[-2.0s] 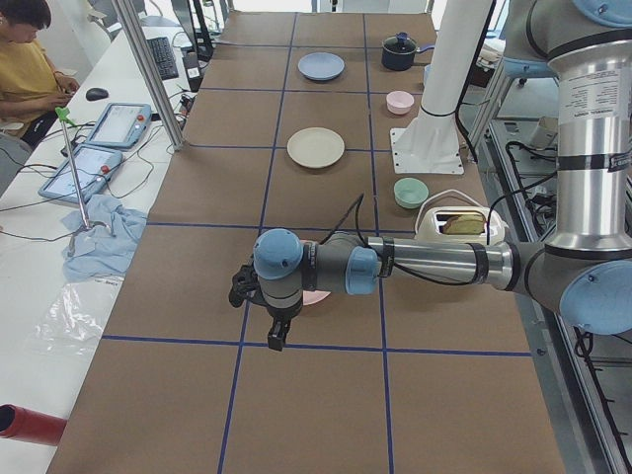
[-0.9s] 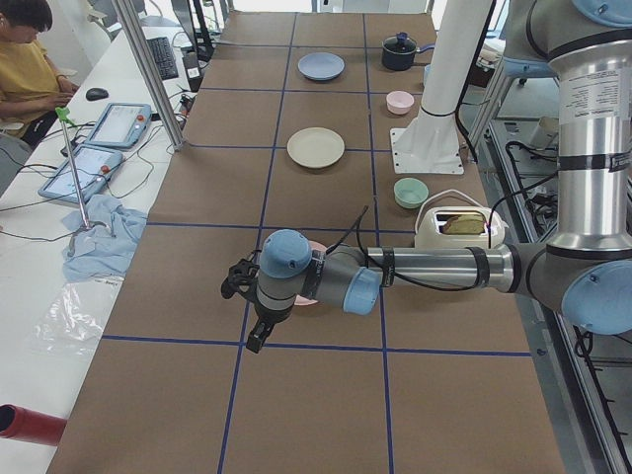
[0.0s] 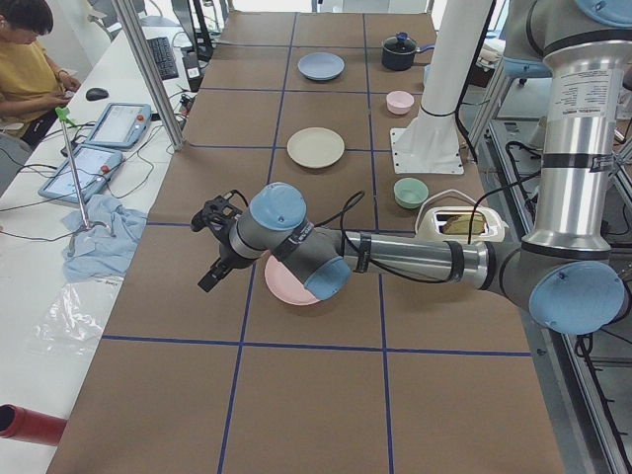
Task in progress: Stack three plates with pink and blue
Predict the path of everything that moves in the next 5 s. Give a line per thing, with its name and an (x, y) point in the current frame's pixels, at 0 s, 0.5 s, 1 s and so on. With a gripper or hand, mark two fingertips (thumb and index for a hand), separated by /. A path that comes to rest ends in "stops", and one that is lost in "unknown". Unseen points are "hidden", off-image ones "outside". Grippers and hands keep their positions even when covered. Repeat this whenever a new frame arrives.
pink plate: (301, 272) (301, 272) (301, 272) (301, 272) (301, 272) (304, 253) (300, 207) (295, 158) (302, 148) (312, 145) (316, 145)
left gripper: (202, 288)/(205, 289) (248, 278)/(251, 279) (277, 299)/(281, 300) (289, 307)/(293, 309) (296, 309)/(300, 311) (295, 289)/(298, 291) (293, 239)/(297, 241) (291, 185)/(295, 187) (301, 171)/(305, 172) (312, 164)/(316, 165) (317, 160)/(321, 161)
hand on the left: (64, 96)/(70, 100) (65, 95)/(71, 99) (65, 95)/(71, 99) (65, 95)/(71, 99) (65, 95)/(71, 99) (65, 95)/(71, 99) (66, 94)/(72, 98) (68, 93)/(74, 97) (74, 92)/(81, 92) (82, 90)/(89, 87) (85, 89)/(93, 85)
hand on the right: (68, 85)/(73, 91) (66, 86)/(70, 93) (66, 86)/(69, 93) (66, 86)/(69, 93) (66, 86)/(69, 93) (66, 86)/(70, 92) (79, 71)/(84, 72) (95, 55)/(100, 50) (83, 40)/(87, 32) (68, 26)/(68, 14) (58, 20)/(57, 7)

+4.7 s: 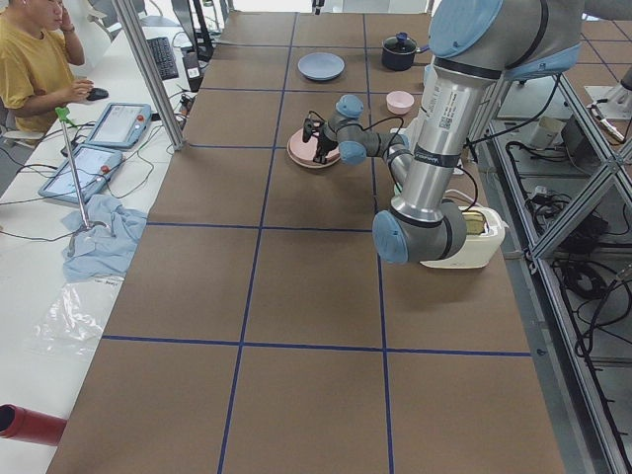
blue plate: (321, 66) (321, 66) (321, 66) (321, 66) (321, 66) (320, 66) (312, 67) (309, 80) (312, 106) (315, 133) (316, 144)
left gripper: (317, 161)/(321, 162) (317, 159)/(321, 160) (318, 157)/(322, 158) (318, 157)/(322, 158) (318, 157)/(322, 158) (318, 157)/(322, 158) (318, 158)/(322, 159) (314, 159)/(318, 160) (306, 160)/(310, 161) (297, 161)/(301, 162) (290, 168)/(294, 169)
right gripper: (316, 15)/(319, 15) (318, 27)/(321, 27) (320, 40)/(323, 40) (323, 50)/(326, 50) (324, 55)/(327, 55) (323, 55)/(326, 55) (313, 53)/(316, 53) (309, 61)/(312, 61) (311, 81)/(314, 81) (313, 102)/(316, 102) (308, 93)/(311, 93)
hand on the left: (85, 90)/(93, 85) (86, 89)/(94, 86) (87, 88)/(95, 87) (88, 88)/(97, 88) (90, 88)/(100, 89) (91, 88)/(102, 90) (91, 88)/(102, 90) (92, 88)/(103, 90) (93, 88)/(105, 91) stops
hand on the right: (61, 20)/(60, 7) (56, 20)/(54, 7) (51, 20)/(47, 7) (49, 20)/(45, 7) (49, 20)/(45, 8) (49, 21)/(45, 9) (49, 21)/(45, 9) (49, 21)/(45, 9) outside outside outside

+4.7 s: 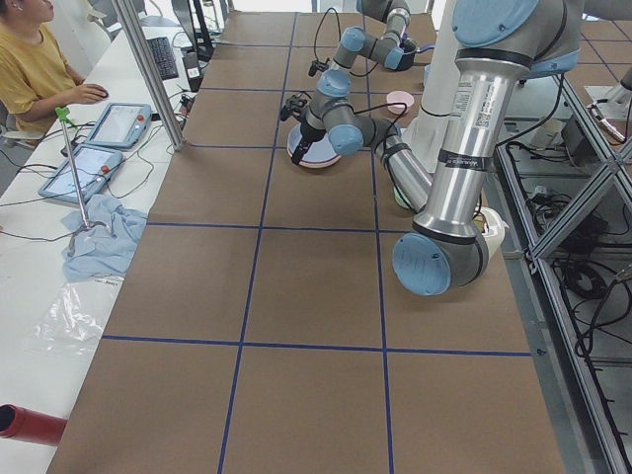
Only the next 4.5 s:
left gripper: (293, 162)/(297, 163) (287, 172)/(291, 174) (281, 183)/(285, 185) (271, 221)/(275, 223) (258, 269)/(263, 271) (266, 316)/(272, 317) (293, 349)/(299, 350) (297, 356)/(303, 357) stops
right gripper: (314, 111)/(317, 111) (304, 80)/(307, 80) (293, 50)/(296, 50) outside outside outside outside outside outside outside

